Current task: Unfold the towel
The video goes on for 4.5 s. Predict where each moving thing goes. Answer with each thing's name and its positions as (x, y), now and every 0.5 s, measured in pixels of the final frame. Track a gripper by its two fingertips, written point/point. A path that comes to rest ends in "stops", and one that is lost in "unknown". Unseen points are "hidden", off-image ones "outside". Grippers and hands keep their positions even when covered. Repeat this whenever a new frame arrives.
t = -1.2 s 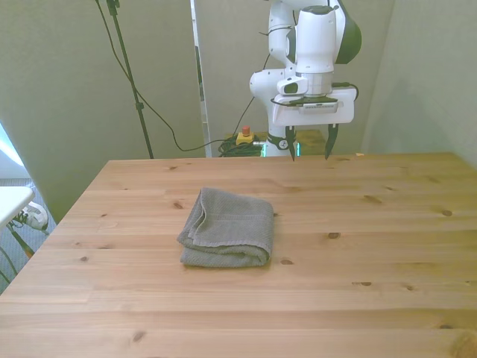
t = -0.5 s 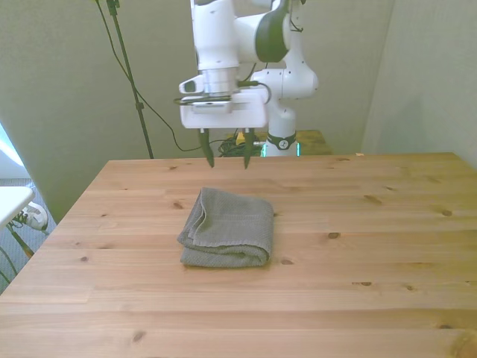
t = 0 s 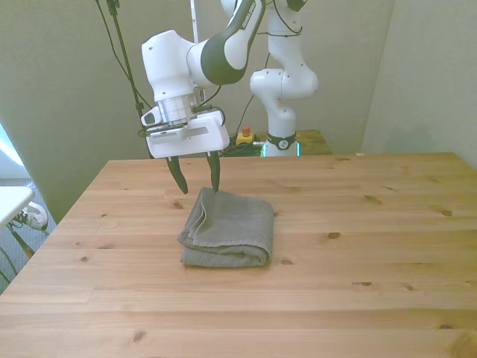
gray towel: (230, 229) (230, 229) (230, 229) (230, 229) (230, 229) (233, 231) (259, 230) (283, 229) (284, 232) (284, 233)
gripper: (187, 189)/(215, 188) (192, 198)/(219, 194) (194, 201)/(218, 198) (198, 202)/(211, 200) (201, 199)/(204, 199) (227, 189)/(227, 189) (297, 182)/(297, 182) (343, 184)/(343, 184) (332, 191)/(338, 188) (311, 193)/(335, 185)

